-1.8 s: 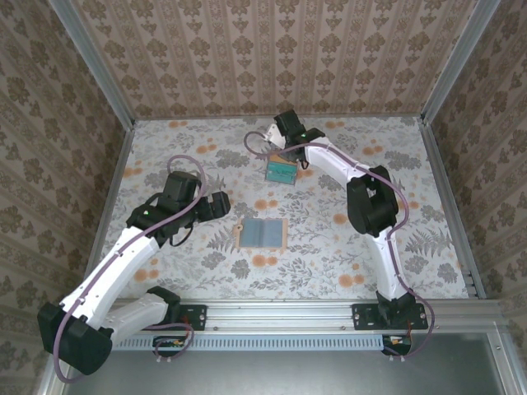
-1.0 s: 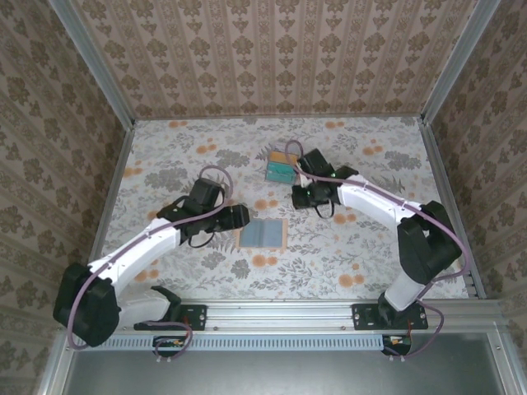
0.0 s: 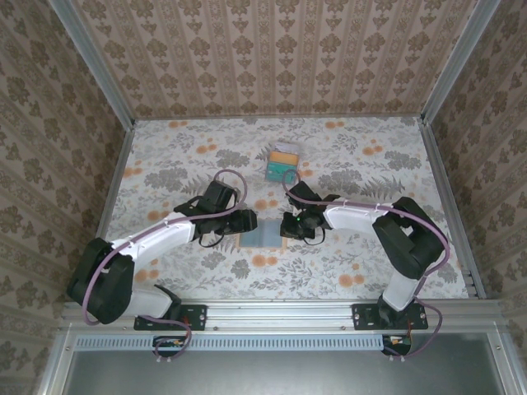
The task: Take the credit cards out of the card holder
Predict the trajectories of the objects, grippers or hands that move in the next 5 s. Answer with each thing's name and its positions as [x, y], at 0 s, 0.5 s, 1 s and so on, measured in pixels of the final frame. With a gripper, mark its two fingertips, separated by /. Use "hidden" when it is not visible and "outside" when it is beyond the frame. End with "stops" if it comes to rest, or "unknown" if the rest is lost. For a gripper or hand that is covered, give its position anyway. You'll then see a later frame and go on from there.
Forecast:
robot's left gripper: [237, 226]/[253, 223] [239, 228]/[255, 226] [241, 234]/[257, 232] [243, 235]/[259, 233] [253, 233]/[269, 232] [247, 230]/[263, 228] [243, 235]/[259, 233] [247, 236]/[263, 235] [252, 236]/[270, 234] [261, 231]/[277, 230] [248, 228]/[266, 225]
robot's right gripper: [283, 234]/[286, 235] [284, 235]/[285, 236] [284, 235]/[285, 236] [284, 235]/[285, 235] [284, 235]/[285, 235] [285, 235]/[286, 235] [287, 235]/[287, 235] [286, 235]/[287, 235] [286, 235]/[287, 235] [290, 223]/[291, 224] [290, 231]/[292, 232]

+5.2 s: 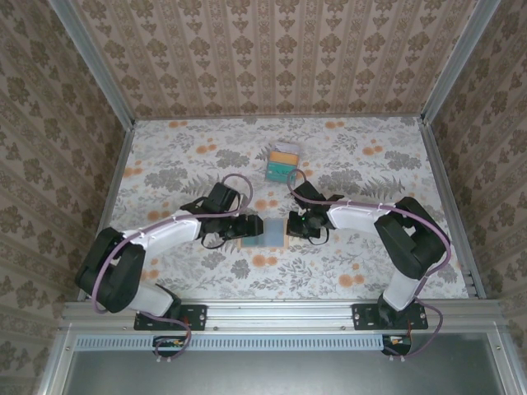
robot's left gripper: [243, 233]/[260, 230] [242, 237]/[260, 234] [247, 238]/[265, 236] [253, 236]/[273, 234] [247, 230]/[271, 227] [239, 234]/[249, 232] [240, 237]/[248, 235] [242, 237]/[250, 236] [243, 237]/[243, 237] stops
robot's right gripper: [289, 233]/[291, 234] [289, 233]/[291, 234] [289, 233]/[290, 234] [288, 234]/[289, 234] [291, 224]/[296, 225] [271, 221]/[275, 222] [259, 234]/[263, 235] [259, 236]/[262, 237] [261, 236]/[262, 236] [270, 233]/[270, 233] [260, 230]/[263, 231]

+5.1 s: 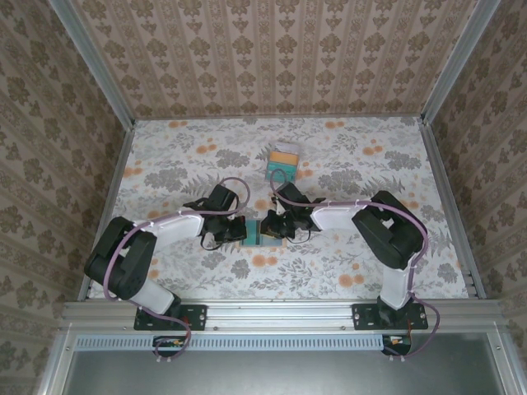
teal credit card: [252, 232] [252, 232] [252, 232] [251, 232] [255, 232] [257, 232] [256, 232] [268, 232] [279, 220] [286, 184] [282, 173]
robot's left gripper: [243, 237]/[243, 237] [243, 237]/[243, 237] [243, 237]/[243, 237] [240, 236]/[249, 234] [236, 237]/[244, 235] [241, 238]/[242, 238] [242, 238]/[242, 238] [242, 237]/[242, 237] [240, 235]/[241, 235] [223, 214]/[247, 209] [208, 217]/[234, 209]
robot's right gripper: [261, 233]/[263, 233] [262, 235]/[266, 236] [261, 235]/[264, 236] [260, 235]/[261, 235] [266, 235]/[266, 235] [263, 232]/[267, 234] [263, 233]/[263, 233] [277, 233]/[278, 233] [286, 224]/[287, 224] [291, 182]/[291, 182] [287, 163]/[287, 163]

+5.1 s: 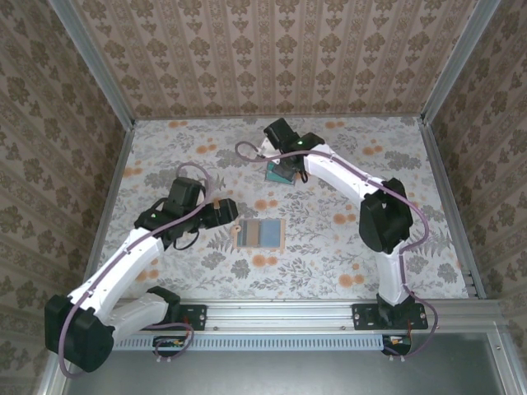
robot's left gripper: [206, 218]/[233, 211] [202, 223]/[229, 215] [201, 224]/[227, 216] [201, 226]/[227, 217] [206, 225]/[229, 215] [224, 231]/[245, 224] [231, 237]/[251, 230] [235, 240]/[255, 234] [239, 239]/[258, 234] [243, 238]/[266, 232] [242, 228]/[265, 224]
robot's right gripper: [286, 164]/[287, 164] [283, 167]/[283, 166] [282, 169]/[283, 169] [289, 162]/[293, 156] [292, 160]/[297, 157] [286, 217]/[289, 217] [284, 232]/[284, 232] stops

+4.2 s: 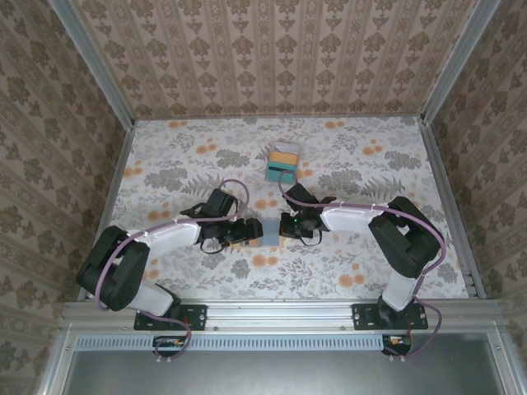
orange credit card: [251, 231] [250, 231] [248, 231] [247, 230] [248, 230] [249, 230] [249, 230] [255, 230] [255, 230] [260, 230] [269, 216]
robot's left gripper: [242, 239]/[260, 234] [243, 236]/[266, 231] [241, 227]/[253, 225] [239, 234]/[241, 234] [238, 237]/[240, 237] stops
robot's right gripper: [283, 233]/[283, 233] [283, 233]/[283, 233] [277, 225]/[281, 225] [256, 227]/[259, 228] [256, 233]/[259, 234] [255, 234]/[258, 235] [256, 234]/[257, 234] [264, 232]/[264, 233] [259, 230]/[264, 232] [262, 231]/[263, 231] [276, 226]/[277, 226]

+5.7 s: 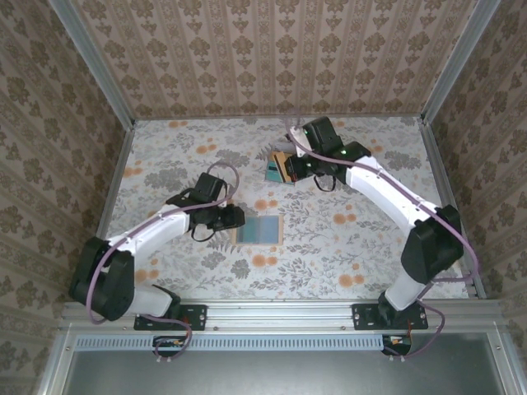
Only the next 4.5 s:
robot's left gripper: [235, 223]/[242, 221] [219, 218]/[245, 214] [213, 219]/[239, 213] [212, 220]/[238, 214] [210, 219]/[235, 212] [215, 221]/[240, 214] [227, 230]/[249, 224] [233, 233]/[255, 228] stops
robot's right gripper: [287, 169]/[288, 168] [286, 158]/[287, 158] [287, 158]/[287, 157] [286, 162]/[286, 161] [294, 149]/[296, 146] [298, 152]/[301, 151] [296, 204]/[298, 203] [285, 229]/[285, 229] [282, 231]/[283, 231] [282, 233]/[283, 233]

